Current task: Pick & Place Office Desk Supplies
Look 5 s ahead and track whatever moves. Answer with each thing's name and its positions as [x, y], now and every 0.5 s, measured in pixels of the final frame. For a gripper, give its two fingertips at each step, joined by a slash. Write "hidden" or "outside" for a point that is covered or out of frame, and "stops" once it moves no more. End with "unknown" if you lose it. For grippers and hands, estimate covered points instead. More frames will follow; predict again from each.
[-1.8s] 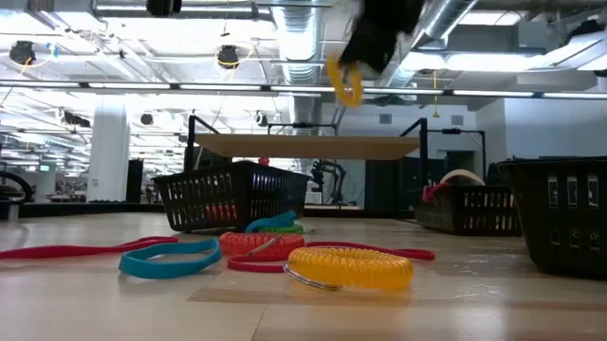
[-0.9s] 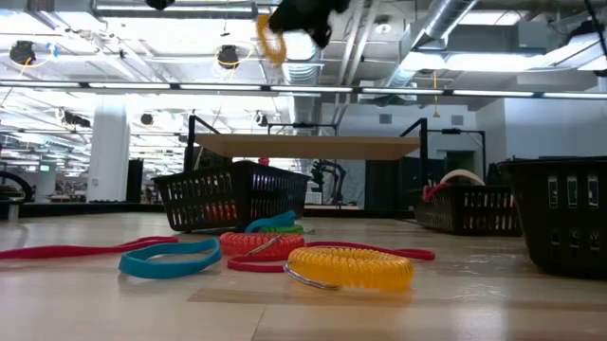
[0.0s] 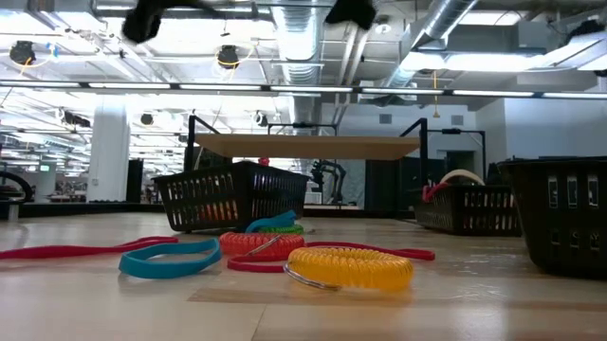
yellow coil keychain: [214, 211] [214, 211] [214, 211] [214, 211] [214, 211] [214, 211] [214, 211] [214, 211] [213, 203] [209, 164] [182, 150]
black plastic basket: [232, 197] [232, 197] [232, 197] [232, 197] [232, 197] [232, 197] [232, 197] [232, 197] [231, 190] [223, 152] [200, 140]
robot's left gripper: [234, 13]/[238, 4] [195, 105]/[213, 89] [188, 164]/[223, 151] [200, 192]/[238, 179] [200, 194]/[238, 181] [198, 194]/[236, 181] [197, 194]/[235, 182] [186, 216]/[224, 203] [204, 212]/[206, 211] [201, 186]/[201, 186] [155, 159]/[155, 159]
robot's right gripper: [330, 4]/[325, 29] outside outside/[379, 4] outside/[378, 5] outside/[379, 5] outside/[381, 0] outside/[381, 0] outside/[381, 0] outside/[381, 1] outside/[383, 4] outside/[388, 12]

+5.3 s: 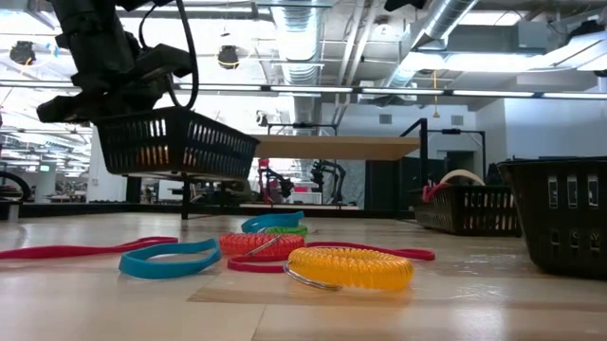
yellow coil keychain: [154, 155] [156, 160] [155, 202] [163, 214] [174, 217] stops
black plastic basket: [176, 146] [177, 150] [177, 188] [183, 200] [190, 203] stops
robot's left gripper: [146, 162]/[147, 162] [146, 163]/[147, 162] [145, 164]/[150, 162] [136, 182]/[154, 175] [150, 166]/[162, 160] [255, 7]/[256, 3] outside [314, 94]/[316, 87] [313, 147]/[313, 128] [289, 207]/[286, 200] [287, 221]/[284, 218]
robot's right gripper: outside/[387, 11] outside/[387, 10] outside/[387, 10] outside/[387, 10] outside/[386, 11] outside/[385, 9] outside/[441, 4] outside stops

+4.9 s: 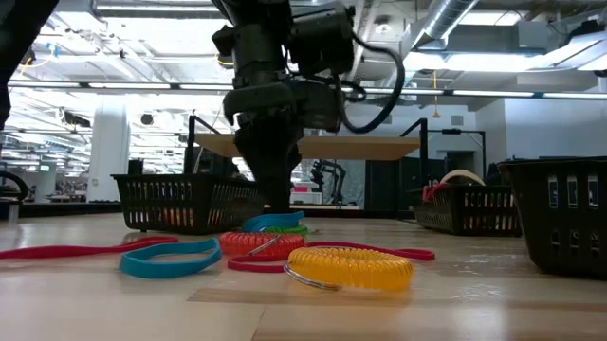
black plastic basket: [192, 204] [181, 203] stops
blue rubber band: [270, 224] [261, 223] [275, 190] [316, 179] [331, 231] [332, 233] [327, 233] [336, 207] [375, 140] [416, 116] [443, 138]
blue rubber band: [285, 220] [272, 218] [287, 182] [329, 171] [349, 225] [351, 228] stops
green coil keychain: [285, 231] [271, 231] stops
robot's left gripper: [286, 217]/[283, 213] [267, 229]/[263, 225] [265, 205]/[265, 205] [318, 141]/[319, 137] [332, 133]/[332, 132] [343, 167]/[353, 151] [326, 249]/[346, 240] [330, 240]/[330, 240] [390, 55]/[390, 55] [436, 111]/[436, 111] [442, 136]/[451, 125]

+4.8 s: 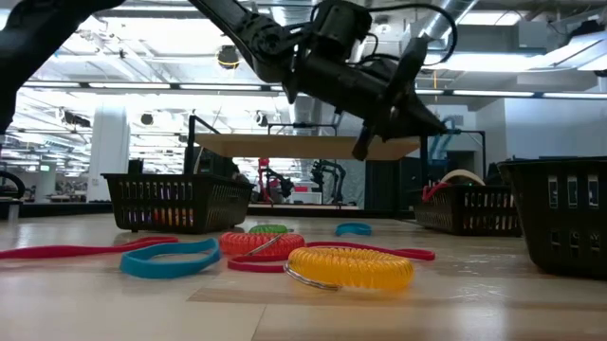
blue rubber band: [353, 229] [353, 229] [353, 229] [353, 229] [362, 202] [408, 64] [456, 132] hidden hidden hidden hidden
robot's left gripper: [447, 130]/[449, 128] [433, 106]/[448, 81] [303, 2]/outside outside [263, 0]/outside [263, 4]/outside [276, 28]/[284, 13] [280, 11]/outside outside outside [38, 236]/[26, 231]
robot's right gripper: outside outside [416, 67]/[406, 84] [388, 201]/[369, 200] [370, 262]/[355, 255] [401, 69]/[401, 69] [447, 112]/[447, 112] [473, 154]/[463, 157] [452, 33]/[440, 50] [440, 21]/[431, 39] [446, 23]/[437, 41]

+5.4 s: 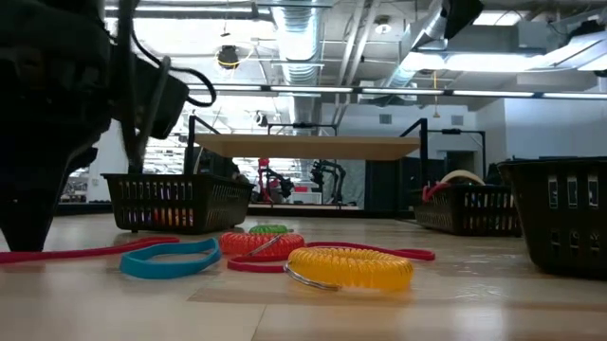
red rubber band: [83, 251] [83, 251] [135, 196] [186, 141] [228, 97] hidden hidden hidden [330, 226] stops
robot's left gripper: outside [128, 104]/[131, 80] [67, 280]/[91, 245] [60, 272]/[61, 272] outside outside outside outside outside outside outside
robot's right gripper: [454, 20]/[446, 39] [462, 7]/[454, 28] outside/[466, 17] outside/[471, 20] outside outside outside outside outside outside outside

